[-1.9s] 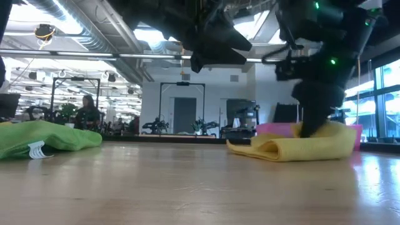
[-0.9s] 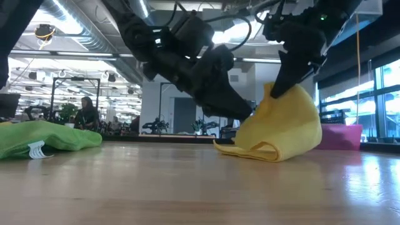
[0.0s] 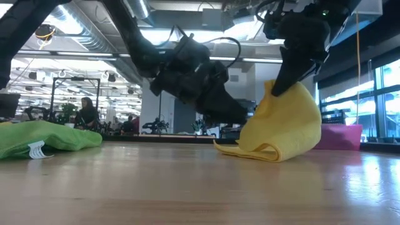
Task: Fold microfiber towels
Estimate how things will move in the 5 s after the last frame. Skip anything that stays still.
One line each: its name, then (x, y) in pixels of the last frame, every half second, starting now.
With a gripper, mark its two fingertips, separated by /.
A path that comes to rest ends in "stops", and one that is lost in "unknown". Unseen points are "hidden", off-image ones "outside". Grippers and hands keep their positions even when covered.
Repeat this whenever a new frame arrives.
yellow microfiber towel: (280, 126) (279, 126) (276, 124) (276, 124) (276, 125) (276, 125) (274, 128) (262, 137) (255, 138) stops
robot's left gripper: (246, 121)/(246, 113) (246, 117)/(244, 107) (247, 124)/(246, 116) (249, 124)/(247, 115) (253, 131)/(254, 124) (252, 130)/(253, 128) (241, 113)/(241, 113) (226, 129)/(226, 129) stops
robot's right gripper: (275, 96)/(275, 96) (273, 95)/(273, 96) (268, 92)/(269, 92) (269, 93)/(269, 93) (268, 92)/(268, 93) (270, 94)/(270, 94) (274, 99)/(275, 99) (268, 102)/(270, 102) (307, 130)/(308, 131) (269, 134)/(271, 135) (292, 141)/(293, 141)

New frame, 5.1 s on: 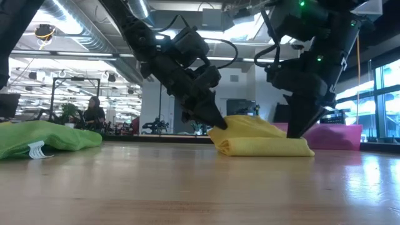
yellow microfiber towel: (258, 139) (261, 145) (266, 142) (267, 143) (267, 143) (277, 134) (278, 132) (279, 131) (282, 131) (282, 138) (281, 145)
robot's left gripper: (225, 127)/(225, 127) (222, 141)/(224, 140) (245, 118)/(247, 117) (241, 125)/(243, 123) (244, 123)/(244, 123) (264, 97)/(264, 97) (262, 93)/(262, 93) (257, 98)/(257, 98) (266, 93)/(266, 93) (256, 131)/(256, 131) (251, 134)/(251, 134)
robot's right gripper: (290, 141)/(293, 141) (273, 135)/(279, 138) (275, 130)/(281, 131) (288, 114)/(296, 114) (289, 100)/(292, 106) (282, 107)/(280, 115) (282, 107)/(277, 113) (291, 113)/(290, 113) (311, 96)/(310, 98) (304, 127)/(303, 127) (295, 139)/(295, 139)

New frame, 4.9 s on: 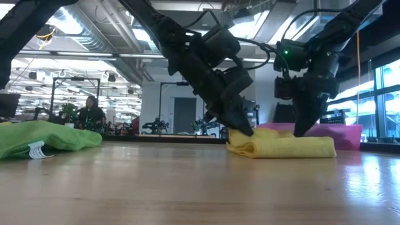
yellow microfiber towel: (281, 144) (281, 146) (281, 146) (279, 146) (273, 146) (263, 147) (259, 140) (260, 127) (261, 115) (273, 117) (287, 123)
robot's left gripper: (251, 133)/(251, 133) (248, 135)/(252, 133) (236, 120)/(242, 117) (221, 65)/(225, 59) (202, 49)/(207, 42) (202, 45)/(208, 37) (202, 42)/(209, 33) (195, 49)/(200, 42) (194, 51)/(198, 45) stops
robot's right gripper: (295, 139)/(295, 140) (307, 125)/(307, 128) (304, 108)/(311, 119) (290, 145)/(309, 157) (285, 150)/(297, 161) (277, 152)/(287, 162) (277, 160)/(278, 161) (261, 129)/(261, 129) (258, 95)/(258, 95) (274, 90)/(274, 90) (302, 114)/(302, 114)

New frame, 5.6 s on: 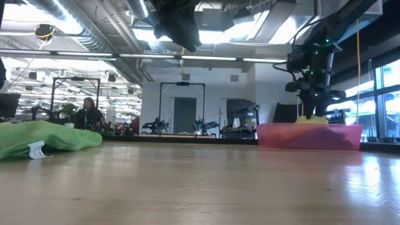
robot's left gripper: (194, 50)/(199, 45) (195, 50)/(200, 45) (195, 51)/(200, 46) (178, 59)/(182, 55) (128, 87)/(135, 87) (102, 114)/(112, 115) (81, 126)/(92, 128) (88, 128)/(100, 130) (81, 137)/(94, 139) (93, 138)/(106, 138) (99, 138)/(112, 138)
robot's right gripper: (307, 119)/(314, 120) (300, 102)/(309, 104) (314, 132)/(317, 133) (301, 112)/(304, 113) (276, 66)/(279, 70) (270, 69)/(272, 73) (269, 67)/(270, 71) stops

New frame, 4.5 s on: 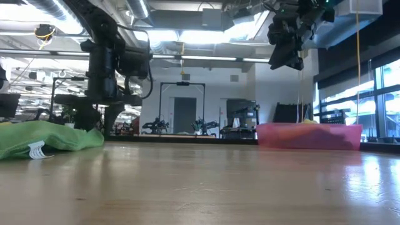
green microfiber towel: (44, 138) (44, 138) (53, 136) (94, 128) (134, 120) (161, 114) (165, 110) (169, 107) (172, 105) stops
robot's left gripper: (93, 138)/(106, 138) (99, 138)/(112, 138) (103, 137)/(108, 137) (147, 96)/(147, 96) (168, 62)/(168, 62) (177, 43)/(177, 43) (176, 31)/(176, 31) (173, 30)/(173, 30) stops
robot's right gripper: (269, 64)/(270, 69) (269, 64)/(270, 69) (269, 64)/(270, 69) (268, 64)/(269, 68) (244, 46)/(243, 55) (205, 67)/(203, 71) (218, 97)/(217, 101) (217, 95)/(217, 96) (218, 88)/(218, 90) (214, 107)/(216, 110) (224, 105)/(224, 105)

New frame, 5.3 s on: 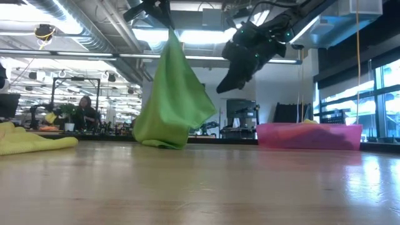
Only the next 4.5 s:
green microfiber towel: (172, 105) (172, 105) (171, 103) (173, 99) (185, 93) (196, 87) (196, 87) (196, 88) (199, 90) (211, 96)
robot's left gripper: (174, 30)/(174, 30) (174, 29)/(174, 29) (172, 32)/(172, 32) (154, 45)/(154, 45) (162, 35)/(162, 35) (148, 27)/(148, 27) (137, 28)/(137, 28) (144, 30)/(144, 30) (139, 45)/(139, 45) (129, 52)/(129, 52)
robot's right gripper: (217, 90)/(217, 92) (208, 102)/(208, 105) (210, 98)/(211, 99) (210, 52)/(210, 52) (235, 58)/(235, 58) (218, 22)/(218, 22) (219, 31)/(219, 31) (224, 27)/(224, 27) (269, 46)/(268, 46) (288, 49)/(288, 50)

